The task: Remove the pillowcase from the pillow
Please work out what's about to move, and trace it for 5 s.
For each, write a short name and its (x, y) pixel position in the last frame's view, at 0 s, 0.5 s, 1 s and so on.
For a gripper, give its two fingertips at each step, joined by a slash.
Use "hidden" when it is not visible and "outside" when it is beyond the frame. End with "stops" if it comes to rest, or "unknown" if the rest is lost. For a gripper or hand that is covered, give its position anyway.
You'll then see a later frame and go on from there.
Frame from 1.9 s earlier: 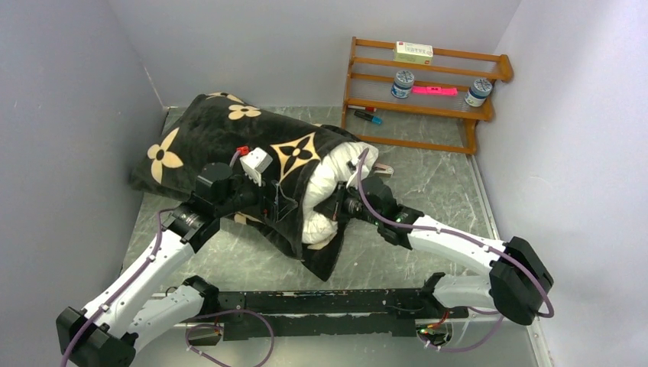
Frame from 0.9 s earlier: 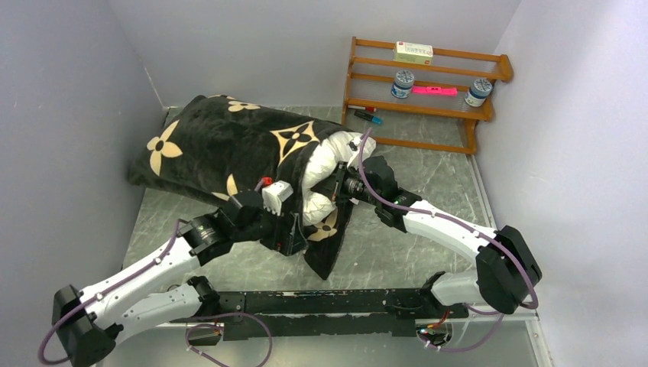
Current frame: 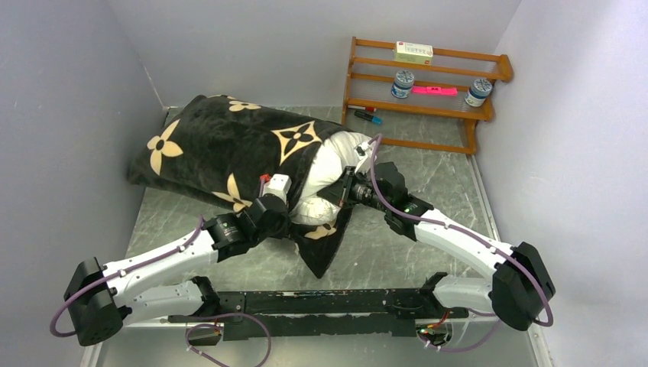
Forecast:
black patterned pillowcase: (241, 164) (238, 153) (241, 151) (239, 148) (236, 146) (235, 145) (237, 146) (239, 149) (240, 155) (244, 157) (246, 157)
white pillow: (256, 162) (261, 160) (272, 164) (274, 168) (275, 170) (276, 170) (277, 173) (273, 178) (269, 185) stops
robot's left gripper: (289, 222)/(289, 222) (274, 202)/(274, 202) (254, 195)/(254, 195) (248, 188)/(251, 188) (229, 191)/(243, 191) (219, 189)/(241, 188) (223, 195)/(249, 194) (228, 199)/(255, 201) (244, 167)/(271, 178) (274, 161)/(296, 175) (314, 148)/(335, 167)
robot's right gripper: (319, 192)/(320, 192) (332, 191)/(333, 191) (345, 198)/(345, 198) (340, 212)/(341, 211) (330, 224)/(337, 215) (332, 199)/(346, 188) (344, 172)/(365, 167) (319, 201)/(338, 193) (313, 209)/(333, 198) (356, 180)/(378, 177) (364, 182)/(381, 190)

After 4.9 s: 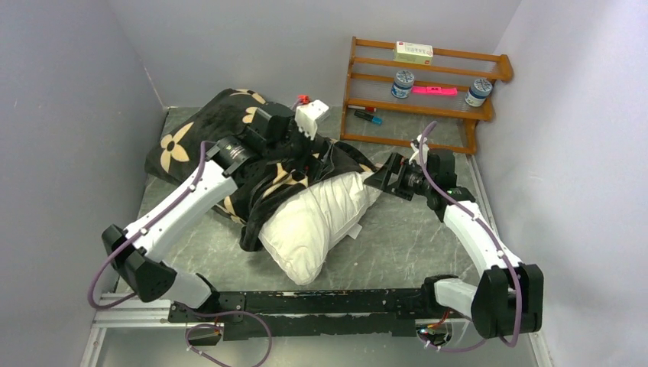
black patterned pillowcase: (246, 157) (245, 156) (243, 155) (242, 155) (235, 157) (225, 166) (229, 171) (235, 173) (242, 173) stops
white pillow: (272, 186) (270, 186) (266, 187) (266, 188) (272, 190) (286, 196) (296, 199) (302, 199) stops
robot's left gripper: (312, 150)/(333, 168) (328, 150)/(347, 170) (336, 155)/(353, 178) (333, 152)/(349, 171) (322, 145)/(326, 149) (283, 124)/(288, 126) (273, 121)/(281, 124) (285, 125)/(303, 132) (264, 117)/(293, 127) (259, 160)/(285, 174) (276, 178)/(298, 195)
robot's right gripper: (365, 181)/(383, 188) (345, 193)/(354, 194) (347, 196)/(347, 196) (348, 198)/(349, 198) (357, 197)/(357, 196) (371, 190)/(371, 190) (385, 189)/(385, 189) (383, 195)/(392, 195) (368, 183)/(394, 176) (330, 212)/(351, 191) (322, 213)/(334, 202)

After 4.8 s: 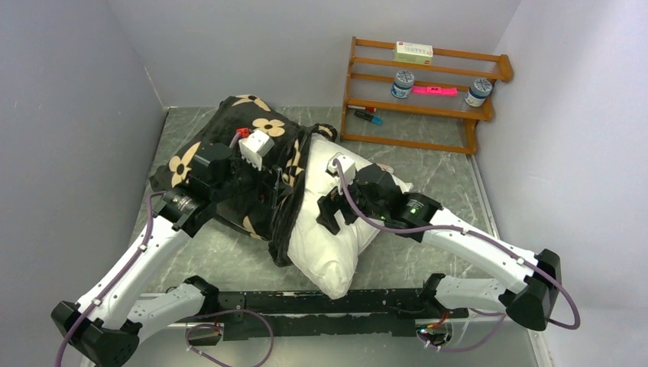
black patterned pillowcase: (243, 170) (242, 170) (239, 167) (238, 162) (246, 154) stops
white pillow: (306, 199) (307, 197) (305, 192) (307, 183) (313, 181) (313, 182) (312, 183) (313, 180) (314, 177) (315, 175) (317, 172)
robot's left gripper: (271, 172)/(293, 189) (282, 183)/(304, 200) (277, 177)/(283, 180) (265, 153)/(267, 153) (292, 132)/(293, 133) (282, 148)/(284, 148) (281, 156)/(282, 156) (281, 156)/(283, 156) (277, 156)/(283, 157) (257, 159)/(282, 165) (269, 185)/(292, 197)
robot's right gripper: (317, 218)/(337, 197) (328, 207)/(328, 207) (337, 196)/(338, 196) (360, 177)/(360, 177) (375, 173)/(375, 173) (342, 202)/(360, 185) (300, 241)/(314, 206) (301, 252)/(311, 219) (312, 233)/(316, 222) (320, 215)/(320, 214) (326, 202)/(326, 201)

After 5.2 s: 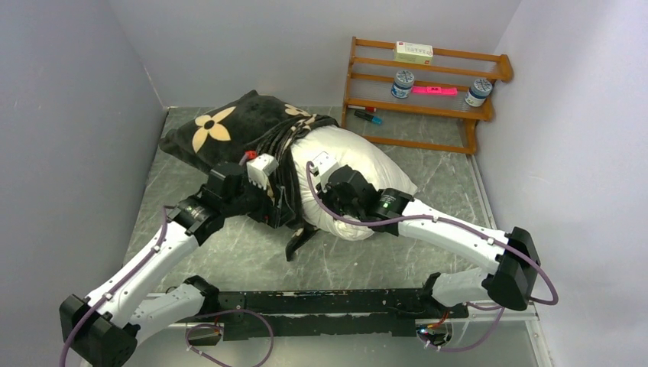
black patterned pillowcase: (247, 153) (248, 152) (251, 145) (267, 131) (280, 121) (274, 126) (267, 131) (262, 133) (265, 137) (266, 143) (264, 147)
white pillow: (318, 170) (321, 170) (325, 166) (326, 162) (333, 165) (329, 173) (326, 181) (325, 188) (325, 196) (319, 207) (314, 214)
robot's left gripper: (275, 204)/(295, 216) (284, 215)/(305, 223) (288, 199)/(289, 199) (258, 166)/(259, 166) (259, 144)/(260, 144) (241, 169)/(246, 169) (218, 171)/(232, 170) (212, 169)/(237, 167) (218, 162)/(248, 162) (253, 133)/(280, 140) (287, 131)/(310, 144)
robot's right gripper: (326, 200)/(326, 200) (328, 196)/(329, 196) (337, 191)/(338, 190) (358, 189)/(359, 188) (363, 190)/(363, 189) (341, 210)/(341, 210) (319, 218)/(329, 202) (354, 162)/(377, 157) (353, 160)/(373, 163) (327, 180)/(337, 176) (319, 185)/(319, 185)

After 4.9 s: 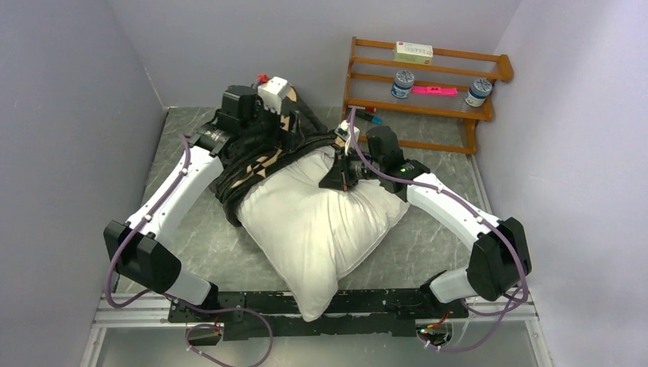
black patterned pillowcase: (265, 148) (252, 142) (252, 141) (251, 151) (251, 153) (253, 148) (248, 146) (248, 146) (247, 150) (241, 163) (237, 173)
white pillow: (314, 214) (311, 216) (312, 215) (316, 216) (318, 217) (319, 218) (319, 219) (319, 219) (321, 218) (326, 216) (334, 210)
robot's left gripper: (281, 129)/(305, 140) (301, 135)/(323, 151) (301, 126)/(318, 135) (293, 113)/(294, 113) (283, 109)/(286, 110) (284, 93)/(310, 112) (308, 125)/(325, 149) (313, 131)/(328, 156) (295, 111)/(316, 130) (283, 111)/(292, 116) (263, 110)/(267, 111)
robot's right gripper: (319, 185)/(319, 185) (315, 188)/(316, 188) (325, 190)/(325, 190) (338, 197)/(338, 196) (341, 195)/(341, 195) (341, 198)/(342, 198) (341, 198)/(341, 198) (342, 198)/(342, 198) (345, 196)/(345, 196) (353, 190)/(353, 190) (364, 181)/(364, 181)

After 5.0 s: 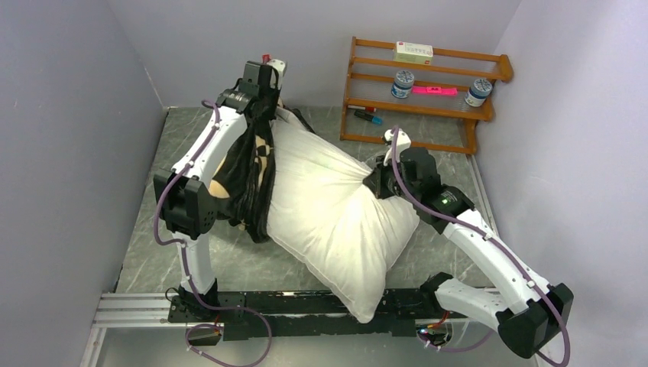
black patterned pillowcase: (237, 173) (250, 175) (242, 174) (244, 171) (247, 169) (252, 168) (254, 166) (254, 162) (255, 159) (255, 156) (260, 146)
white pillow: (335, 210) (348, 208) (345, 206) (349, 205) (352, 204) (355, 201) (356, 198) (357, 194) stops
robot's left gripper: (266, 110)/(271, 111) (284, 107)/(296, 111) (262, 96)/(290, 102) (236, 140)/(266, 146) (218, 166)/(250, 170) (220, 172)/(251, 176) (236, 171)/(265, 179) (264, 186)/(287, 199) (275, 196)/(300, 209) (272, 186)/(295, 194) (269, 171)/(270, 172)
robot's right gripper: (368, 180)/(368, 180) (383, 176)/(384, 176) (355, 185)/(377, 173) (309, 223)/(325, 195) (287, 248)/(296, 215) (299, 231)/(309, 208) (321, 190)/(321, 189) (321, 189)/(321, 188) (320, 190)/(320, 189) (322, 191)/(323, 190) (332, 186)/(333, 186)

